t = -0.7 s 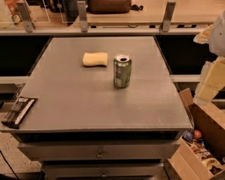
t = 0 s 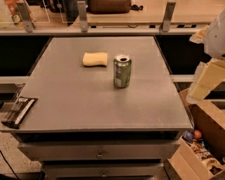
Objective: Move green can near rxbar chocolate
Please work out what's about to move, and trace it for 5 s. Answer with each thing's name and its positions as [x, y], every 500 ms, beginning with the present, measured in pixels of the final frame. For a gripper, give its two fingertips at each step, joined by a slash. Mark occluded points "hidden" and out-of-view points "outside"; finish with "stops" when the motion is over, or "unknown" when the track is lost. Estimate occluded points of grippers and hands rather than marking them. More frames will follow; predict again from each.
green soda can: [122, 71] [122, 71] [122, 71] [122, 71] [122, 71] [120, 71] [114, 71] [112, 70] [110, 70] [108, 71] [102, 71]
robot gripper: [190, 101]/[190, 39] [169, 100]/[170, 44] [161, 101]/[163, 45] [145, 101]/[151, 49] [130, 100]/[139, 53] [117, 99]/[128, 56] [107, 97]/[119, 57] [103, 95]/[116, 57] [99, 91]/[112, 59] [97, 86]/[108, 60] [95, 77]/[103, 60]

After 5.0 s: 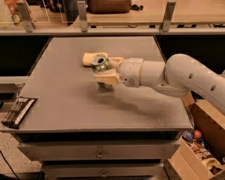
green soda can: [102, 71] [92, 68] [82, 64] [68, 71] [55, 78] [41, 85] [32, 88] [30, 90] [30, 94] [31, 96] [32, 96]
robot gripper: [95, 77]/[103, 60] [85, 73]/[93, 55] [74, 70]/[84, 50] [60, 77]/[70, 58] [46, 84]/[57, 65] [32, 90]/[44, 71] [21, 94]/[34, 73] [19, 97]/[32, 75] [20, 105]/[32, 75] [23, 114]/[34, 74] [27, 120]/[37, 72]

